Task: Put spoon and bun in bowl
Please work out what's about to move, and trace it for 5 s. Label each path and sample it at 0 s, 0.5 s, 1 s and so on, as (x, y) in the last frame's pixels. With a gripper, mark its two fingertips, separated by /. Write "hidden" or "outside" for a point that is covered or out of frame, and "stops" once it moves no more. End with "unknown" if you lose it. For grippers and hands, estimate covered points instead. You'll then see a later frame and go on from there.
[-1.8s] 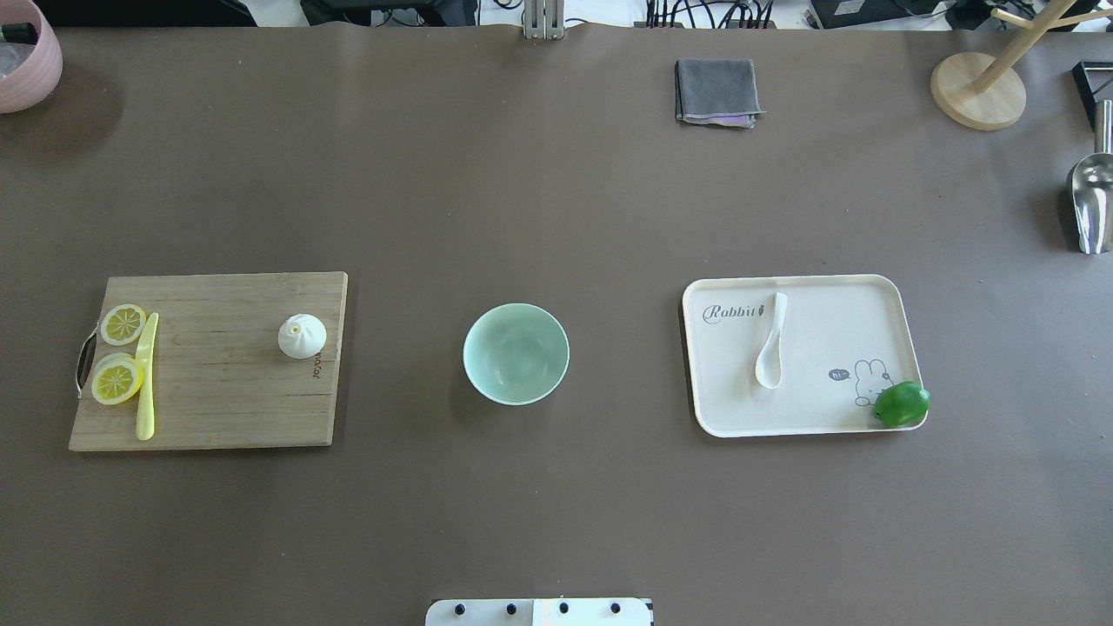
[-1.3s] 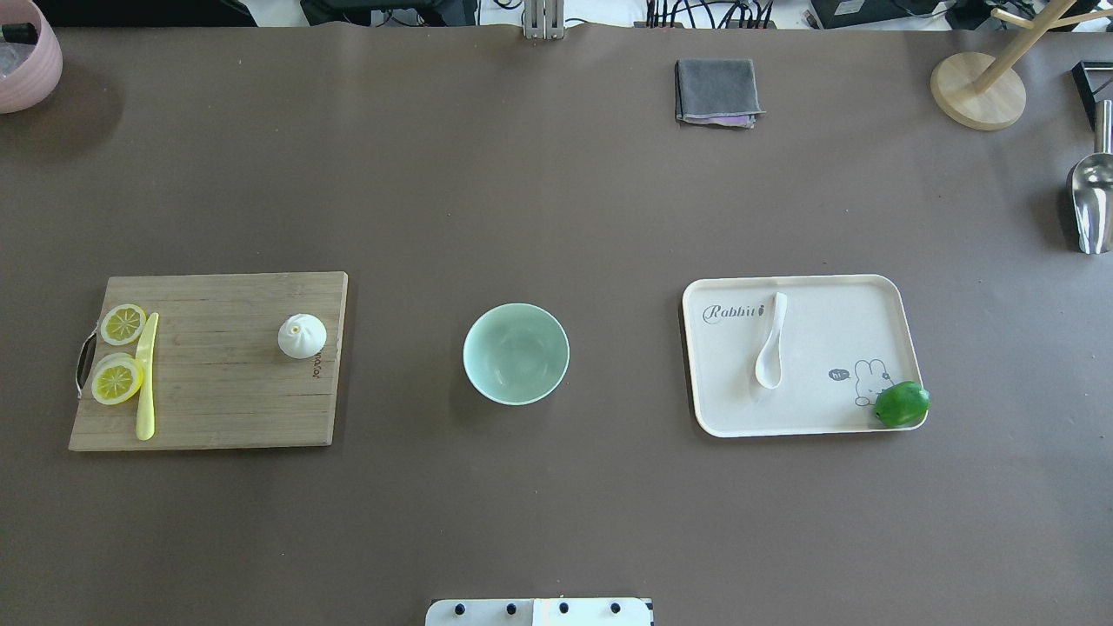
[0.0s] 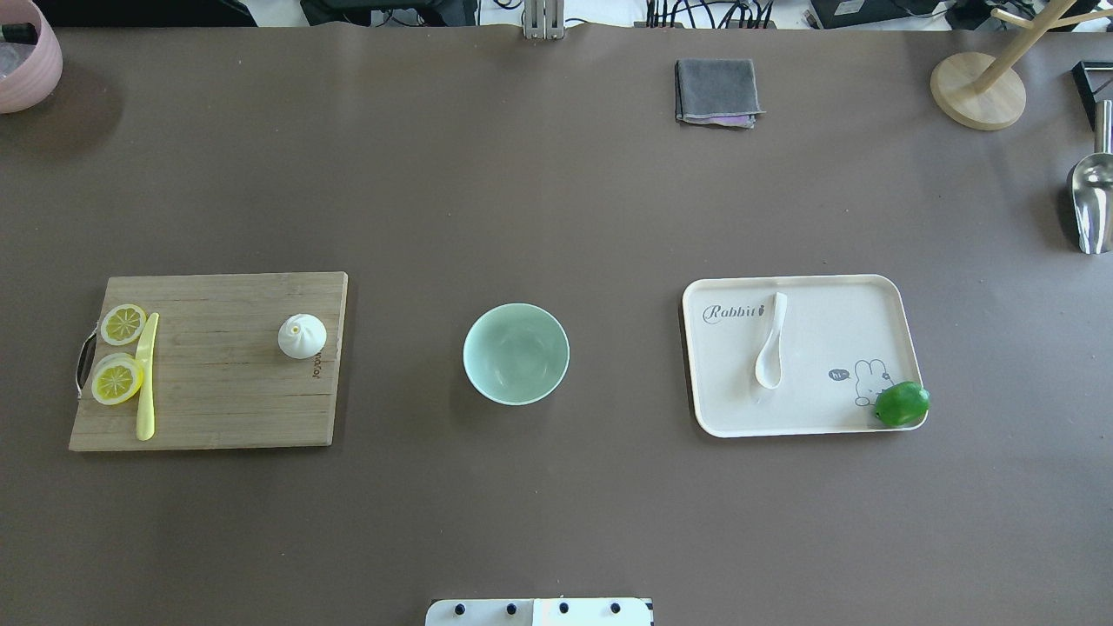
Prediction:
white ceramic spoon: (772, 343) (772, 343) (772, 343) (772, 343) (772, 343) (772, 343) (725, 330) (676, 317) hidden (530, 341) (530, 341)
robot's right gripper: outside (1075, 223)/outside (876, 278)/(943, 278) (752, 307)/(809, 313) (741, 317)/(784, 322) (752, 319)/(787, 323) (760, 323)/(771, 324) (702, 299)/(713, 301) (601, 284)/(611, 289) (545, 313)/(555, 319) (526, 317)/(555, 334)

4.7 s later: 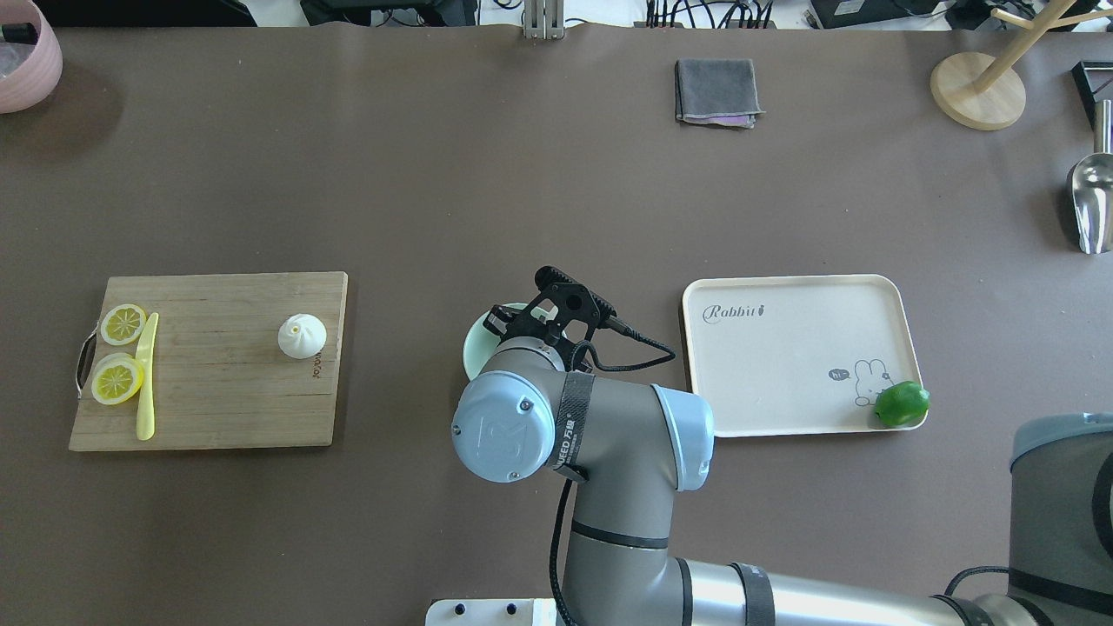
white steamed bun: (303, 336) (303, 336) (303, 336) (303, 336) (303, 336) (305, 328) (311, 315) (363, 292) (463, 320) (503, 350) (498, 352)
robot's left gripper: outside outside outside/(4, 242) (159, 277)/(208, 295) (243, 313)/(289, 332) (279, 329)/(317, 345) (298, 319)/(313, 325) (359, 293)/(367, 295) (478, 308)/(483, 308) (498, 318)/(535, 320) (461, 308)/(521, 313)
robot's right gripper: (539, 324)/(549, 330) (517, 292)/(568, 319) (597, 224)/(671, 243) (756, 178)/(830, 176) (867, 167)/(933, 154) (940, 147)/(999, 131) (968, 140)/(1027, 124) (1069, 145)/outside outside outside outside

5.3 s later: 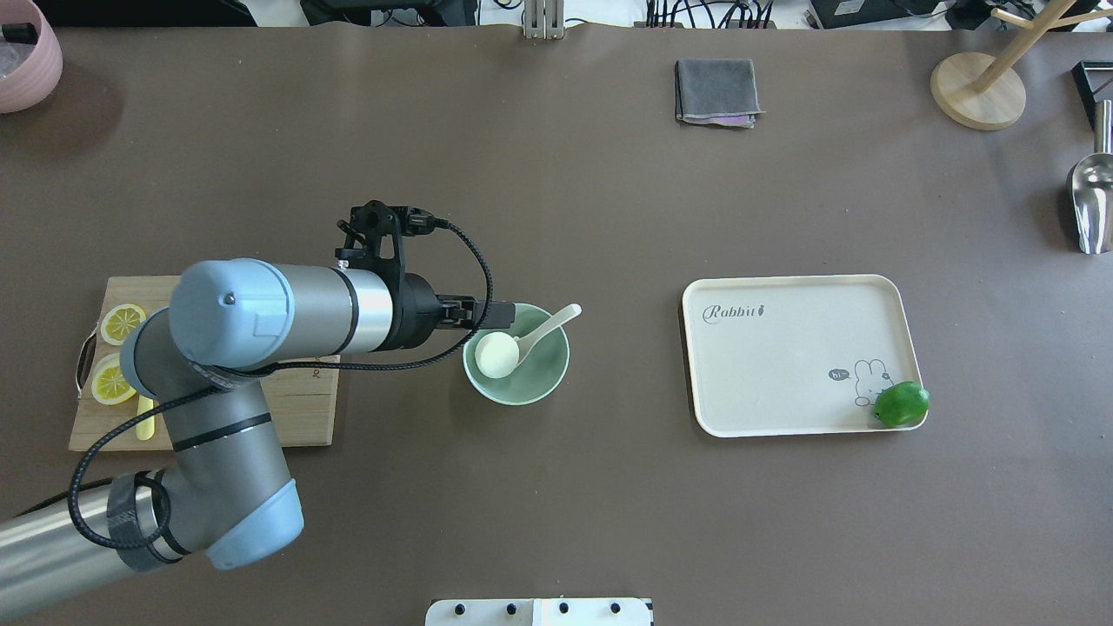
robot's left gripper: (372, 281)/(428, 284) (150, 208)/(210, 223) outside outside outside outside stops

